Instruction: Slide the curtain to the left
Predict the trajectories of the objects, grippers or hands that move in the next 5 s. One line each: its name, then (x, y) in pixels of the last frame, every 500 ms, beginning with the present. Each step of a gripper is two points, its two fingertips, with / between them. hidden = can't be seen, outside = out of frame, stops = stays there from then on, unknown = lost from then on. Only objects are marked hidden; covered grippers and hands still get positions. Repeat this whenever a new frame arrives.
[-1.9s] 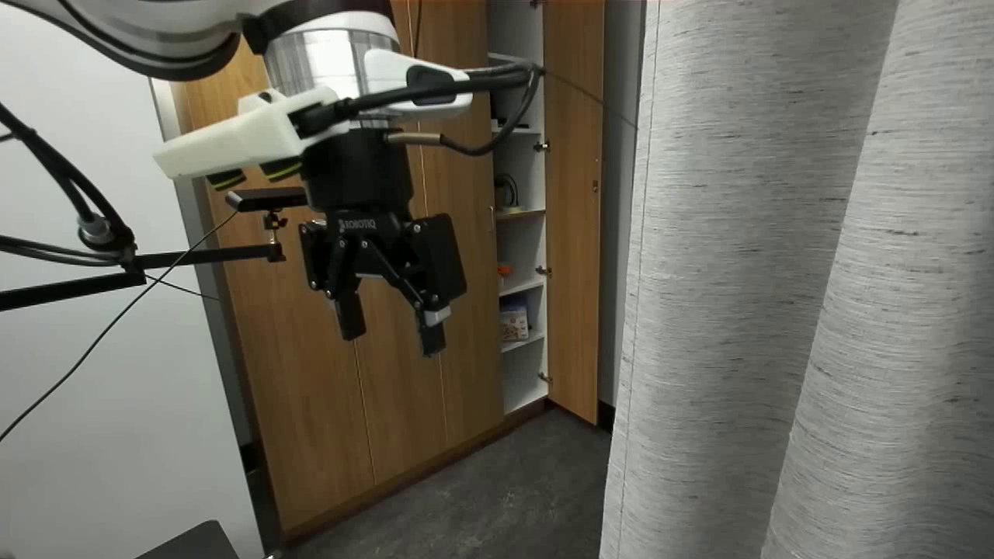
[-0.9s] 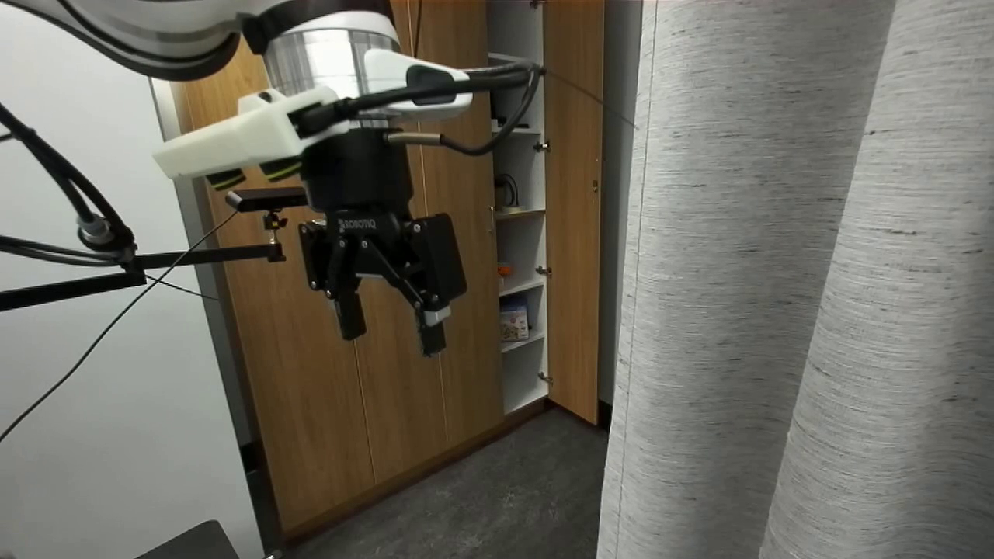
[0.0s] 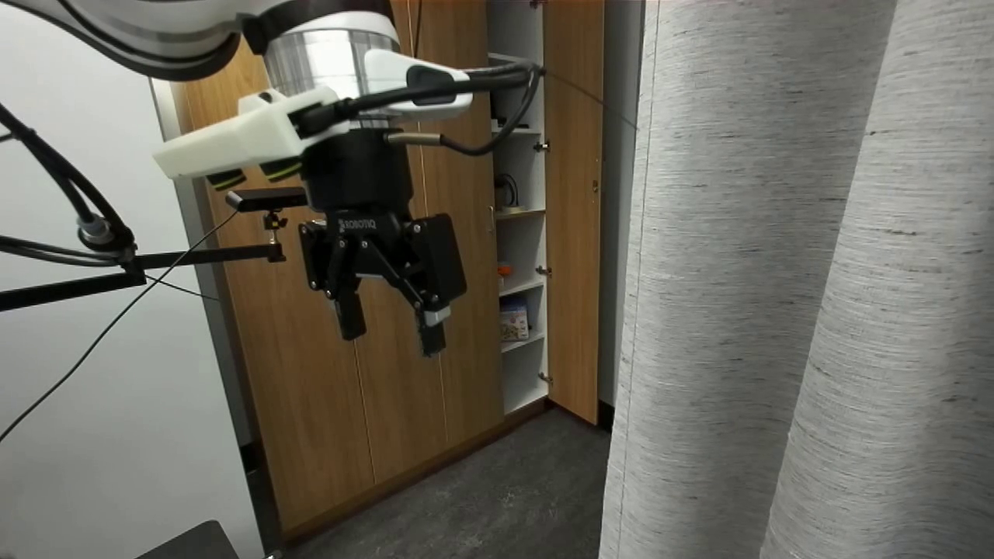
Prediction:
gripper: (432, 352)/(359, 338) (432, 352)/(359, 338) (433, 352)/(360, 338) (487, 265)/(419, 273) (534, 207)/(477, 222) (573, 202)/(531, 212) (581, 200)/(542, 211) (587, 203)/(553, 210) (597, 187)/(578, 190) (585, 175)/(580, 176) (589, 170)/(594, 169)

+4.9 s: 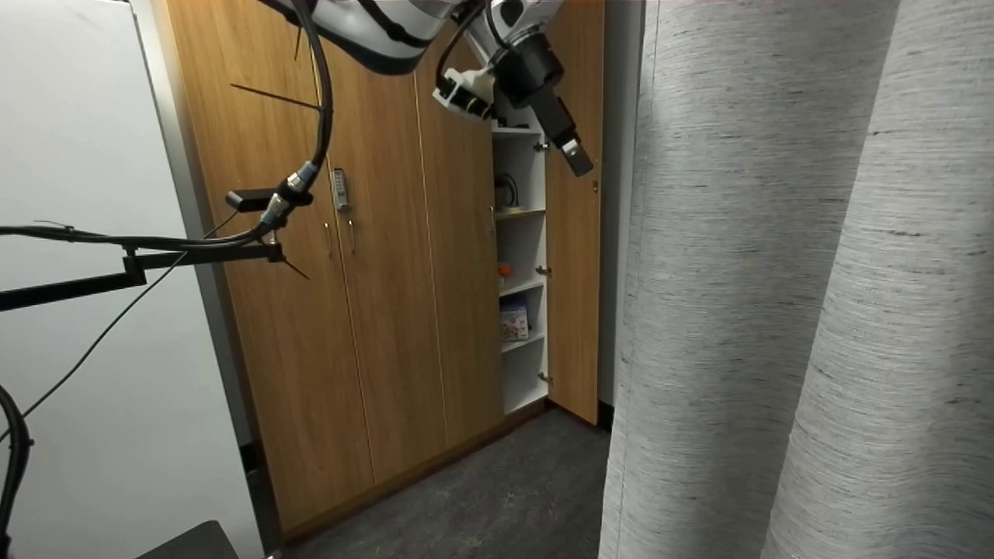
grey fabric curtain: (809, 284) (809, 284) (812, 284) (807, 284) (785, 284) (761, 282) (745, 280) (731, 279) (721, 279) (717, 278) (734, 283)
gripper: (586, 171)/(588, 171) (615, 162)/(625, 158) (658, 157)/(668, 156) (669, 170)/(670, 168) (601, 187)/(600, 187) (551, 178)/(551, 178) (515, 169)/(514, 170) (484, 165)/(483, 165) (460, 164)/(459, 164) (442, 164)/(441, 165) (437, 169)/(434, 171)

